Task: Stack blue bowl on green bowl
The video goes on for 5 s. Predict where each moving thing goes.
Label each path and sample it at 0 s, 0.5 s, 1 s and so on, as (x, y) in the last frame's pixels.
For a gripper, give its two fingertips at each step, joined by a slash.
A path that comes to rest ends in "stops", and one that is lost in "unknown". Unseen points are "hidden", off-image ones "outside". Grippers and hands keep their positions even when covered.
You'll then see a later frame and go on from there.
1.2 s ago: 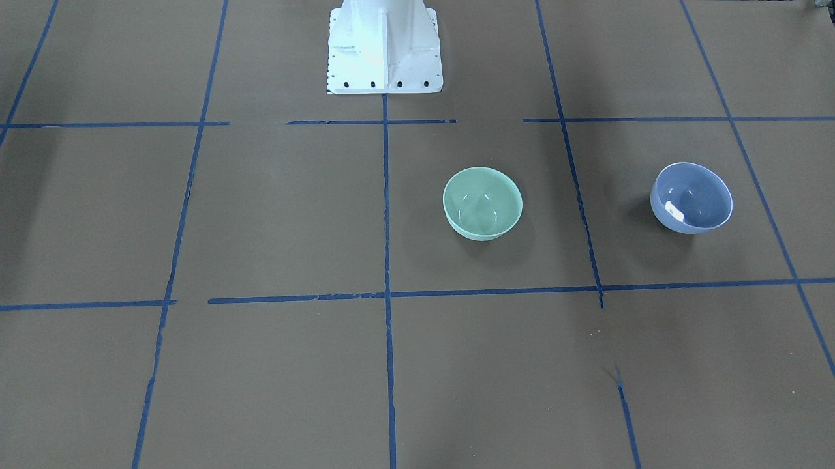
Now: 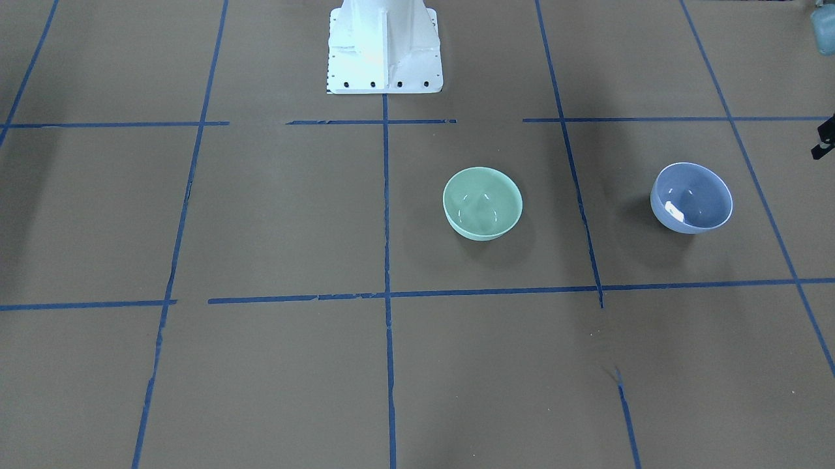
blue bowl: (691, 198) (691, 198) (692, 197) (682, 197) (643, 198) (594, 197) (526, 193) (488, 193) stops
robot's left gripper: outside/(818, 154) (777, 184)/(736, 181) (746, 191)/(716, 190) (726, 192)/(725, 192) (709, 183)/(708, 183) (610, 181)/(609, 181) (533, 168)/(532, 168) (517, 177)/(516, 177) (516, 178)/(515, 178) (516, 179)/(515, 179) (529, 169)/(510, 179)

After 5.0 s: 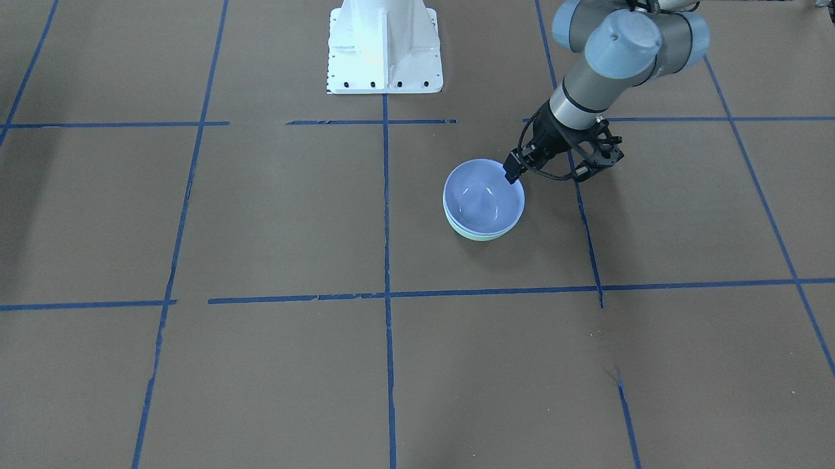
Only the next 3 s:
robot's left gripper: (534, 168)/(512, 179) (654, 176)/(613, 182) (824, 163)/(774, 158) outside outside stops

